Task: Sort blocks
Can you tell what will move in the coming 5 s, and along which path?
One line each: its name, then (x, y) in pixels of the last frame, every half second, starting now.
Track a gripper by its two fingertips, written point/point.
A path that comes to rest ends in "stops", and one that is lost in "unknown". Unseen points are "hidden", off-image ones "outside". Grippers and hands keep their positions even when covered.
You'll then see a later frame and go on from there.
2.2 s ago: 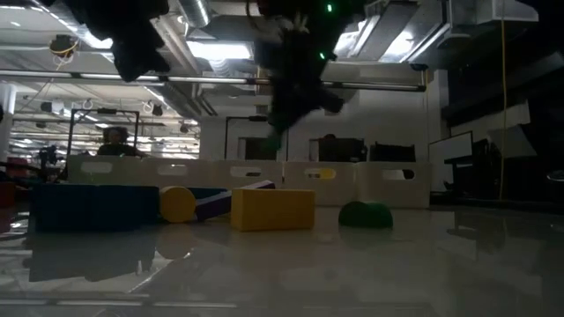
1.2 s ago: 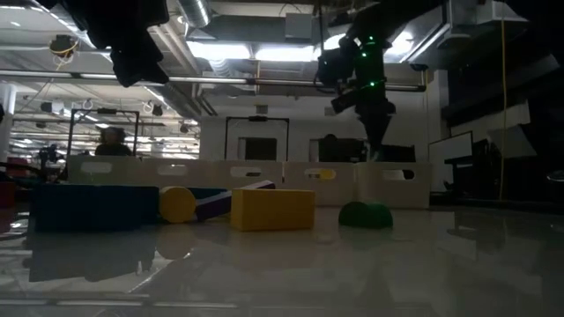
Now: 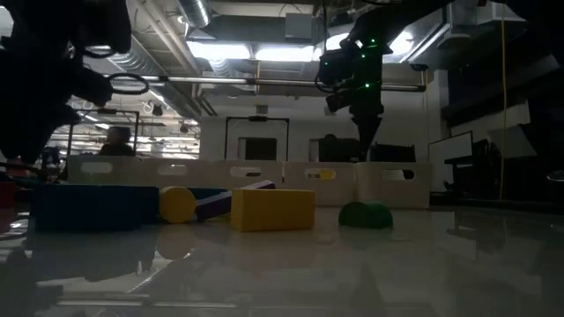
red block: (4, 195) (4, 195) (4, 195) (7, 194) (49, 173) (127, 138) (179, 131) (199, 131) hidden hidden hidden
green half-round block: (366, 215) (366, 215) (366, 215) (366, 215) (366, 215) (366, 215) (366, 215) (366, 215) (366, 215) (366, 215) (365, 201)
robot's left gripper: (27, 164)/(11, 159) outside outside outside (34, 180)/(19, 177) (125, 146)/(117, 145) (181, 137)/(179, 140) (197, 135)/(200, 139) (191, 136)/(197, 140) (188, 137)/(196, 141) (180, 139)/(184, 144)
robot's right gripper: (364, 153)/(364, 151) (364, 153)/(364, 151) (364, 153)/(364, 151) (364, 146)/(365, 145) (362, 103)/(362, 110) (380, 83)/(366, 97) (384, 130)/(357, 134) (367, 130)/(364, 145) (357, 169)/(369, 178) (351, 222)/(370, 218) (351, 208)/(359, 206)

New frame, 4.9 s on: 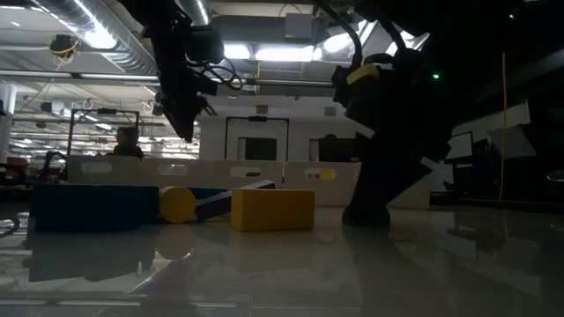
green half-round block: (366, 215) (362, 147) hidden hidden hidden hidden hidden hidden hidden hidden hidden
flat red plank: hidden hidden hidden hidden hidden hidden hidden (145, 158) (175, 128) hidden hidden
robot's left gripper: (183, 139)/(189, 143) (164, 144)/(166, 142) (152, 147)/(146, 142) (118, 167)/(107, 165) (129, 197)/(120, 198) (122, 202)/(117, 203) (121, 197)/(116, 198) (139, 157)/(134, 157) (176, 124)/(173, 127) (186, 125)/(185, 131) (183, 127)/(186, 133)
robot's right gripper: (355, 217)/(363, 214) (352, 146)/(359, 146) (371, 131)/(375, 127) (377, 145)/(385, 140) (366, 144)/(376, 141) (338, 127)/(345, 135) (324, 104)/(326, 116) (308, 102)/(306, 113) (308, 157)/(301, 162) (321, 142)/(300, 147) (289, 141)/(268, 144)

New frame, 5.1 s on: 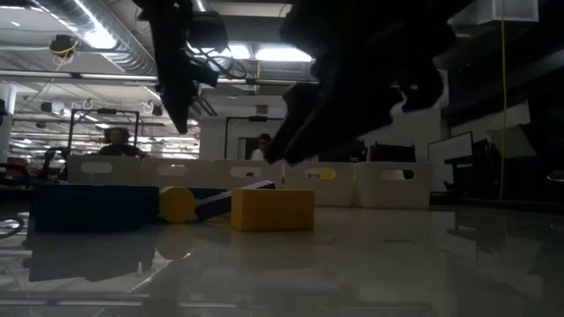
yellow rectangular block: (273, 210) (275, 209) (278, 209) (271, 191) (273, 131) (295, 118) hidden hidden hidden hidden hidden
blue block: (63, 208) (63, 208) (63, 208) (63, 208) (63, 208) (63, 208) (63, 208) (66, 208) (69, 209) (64, 209) (52, 209)
blue block: (116, 208) (116, 208) (116, 208) (116, 208) (116, 208) (116, 208) (116, 208) (127, 208) (145, 208) (152, 208) (152, 208)
yellow cylinder: (177, 204) (177, 204) (177, 204) (177, 204) (177, 204) (177, 204) (177, 204) (189, 205) (210, 205) (218, 205) (218, 205)
flat purple plank: (234, 201) (234, 201) (234, 201) (234, 201) (234, 201) (234, 201) (234, 201) (247, 205) (269, 211) (278, 214) (278, 214)
yellow cube: hidden hidden hidden (306, 207) (306, 207) (306, 207) (306, 207) (314, 207) (328, 207) (334, 207) (334, 207)
blue cube: (143, 204) (143, 204) (143, 204) (143, 204) (143, 204) (143, 204) (143, 204) (154, 204) (174, 204) (182, 204) (182, 204)
robot's left gripper: (180, 129)/(183, 134) (166, 129)/(168, 124) (129, 106)/(120, 93) (108, 118)/(96, 95) (24, 138)/outside outside outside (47, 194)/(31, 194) (112, 207)/(111, 211) (92, 216)/(86, 218) (65, 222)/(43, 228)
robot's right gripper: (285, 159)/(266, 159) (280, 212)/(261, 202) (280, 216)/(271, 210) (275, 196)/(265, 192) (274, 124)/(264, 118) (296, 115)/(292, 107) (310, 143)/(309, 139) (305, 142)/(307, 140) (297, 139)/(298, 139) (285, 131)/(284, 132) (276, 119)/(271, 120)

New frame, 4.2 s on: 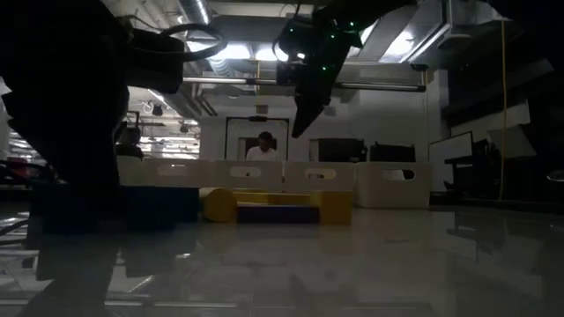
blue block: (70, 209) (59, 209) (47, 209) (57, 176) (98, 94) (124, 72) (130, 108) hidden hidden hidden hidden
blue block: (152, 208) (152, 208) (152, 208) (152, 208) (152, 208) (152, 208) (152, 208) (152, 208) (152, 208) (156, 208) (177, 208)
robot's left gripper: (113, 211)/(112, 213) (91, 217)/(81, 223) (59, 223)/(39, 228) (45, 204)/(31, 205) (102, 97)/(100, 99) (129, 67)/(137, 72) (135, 110)/(142, 116) (122, 135)/(134, 144) stops
robot's right gripper: (293, 137)/(293, 137) (280, 126)/(277, 127) (275, 114)/(269, 116) (266, 87)/(267, 99) (227, 123)/(240, 132) (185, 144)/(206, 154) (191, 149)/(212, 159) (189, 147)/(215, 161) (164, 137)/(197, 155) (147, 193)/(184, 206) (154, 211)/(162, 213)

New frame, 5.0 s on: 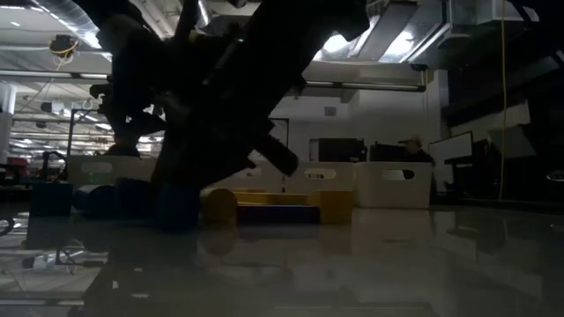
blue block: (177, 208) (181, 174) (185, 139) (185, 108) (172, 90) (169, 85) (169, 85) (168, 90) (157, 105) (136, 136) hidden
robot's left gripper: (122, 138)/(132, 147) (102, 137)/(110, 146) (96, 118)/(110, 121) (150, 95)/(162, 84) (156, 89)/(164, 74) (160, 85)/(167, 72) (160, 83)/(165, 74) (160, 85)/(164, 77) (143, 96)/(151, 94) (128, 132)/(139, 133) (126, 147)/(139, 150)
robot's right gripper: (154, 211)/(162, 213) (133, 120)/(139, 123) (171, 110)/(174, 111) (187, 110)/(190, 110) (171, 86)/(173, 86) (168, 79)/(171, 79) (168, 80)/(171, 79) (166, 82)/(177, 80) (205, 105)/(215, 101) (202, 109)/(208, 119) (189, 128)/(192, 130)

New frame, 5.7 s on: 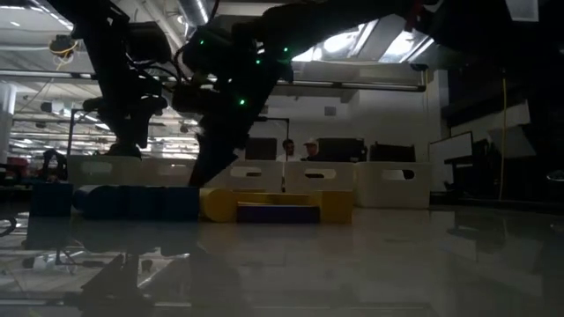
flat blue plank: hidden hidden (202, 179) (199, 142) (197, 130) (195, 130) (196, 131) (197, 132) (185, 132) (165, 132) (144, 132)
robot's left gripper: (131, 146)/(143, 148) (132, 147)/(144, 148) (146, 150)/(159, 143) (170, 138)/(181, 126) (177, 132)/(186, 120) (179, 130)/(184, 123) (182, 127)/(185, 124) (183, 126)/(185, 124) (182, 129)/(184, 127) (183, 121)/(184, 120) (140, 118)/(142, 118)
robot's right gripper: (190, 191)/(192, 188) (188, 198)/(190, 195) (192, 181)/(195, 177) (194, 140)/(199, 135) (186, 131)/(192, 126) (185, 130)/(191, 125) (185, 129)/(191, 125) (187, 131)/(193, 125) (185, 133)/(197, 122) (235, 107)/(241, 96) (328, 78)/(331, 76)

